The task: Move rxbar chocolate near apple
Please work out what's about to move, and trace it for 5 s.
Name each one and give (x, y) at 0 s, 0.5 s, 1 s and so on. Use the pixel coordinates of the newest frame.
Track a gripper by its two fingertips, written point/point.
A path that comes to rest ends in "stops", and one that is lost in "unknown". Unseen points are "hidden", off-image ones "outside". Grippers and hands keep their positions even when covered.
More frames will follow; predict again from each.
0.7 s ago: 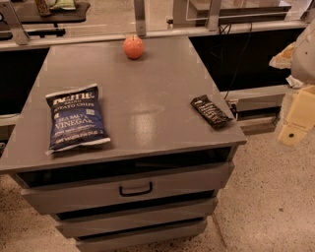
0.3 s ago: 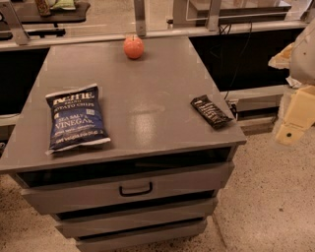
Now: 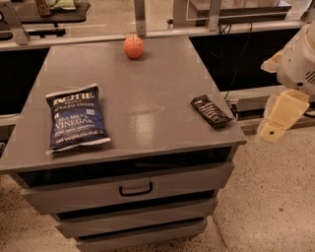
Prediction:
black chocolate RXBAR: (212, 112) (212, 112) (212, 112) (212, 112) (212, 112) (214, 109) (218, 103) (223, 94) (208, 82) (181, 67) (162, 58)
robot gripper with yellow fingers: (262, 143)/(262, 67) (230, 132)/(246, 72) (211, 125)/(234, 79) (199, 121)/(223, 89) (195, 116)/(211, 98) (199, 109)/(207, 100) (204, 102)/(210, 95) (209, 93)/(214, 86) (194, 81)/(199, 74) (169, 65)/(174, 58) (150, 57)/(156, 50)

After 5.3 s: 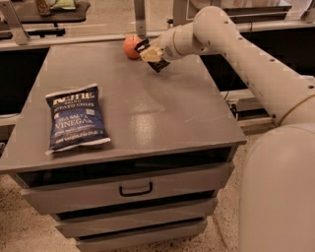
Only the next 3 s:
black chocolate RXBAR: (152, 56) (151, 58) (152, 59) (150, 62) (149, 65) stops
robot gripper with yellow fingers: (141, 55)/(146, 48) (140, 57)/(145, 50) (141, 59)/(146, 51) (139, 63)/(148, 50) (135, 66)/(153, 42) (145, 65)/(169, 33) (156, 64)/(186, 25)

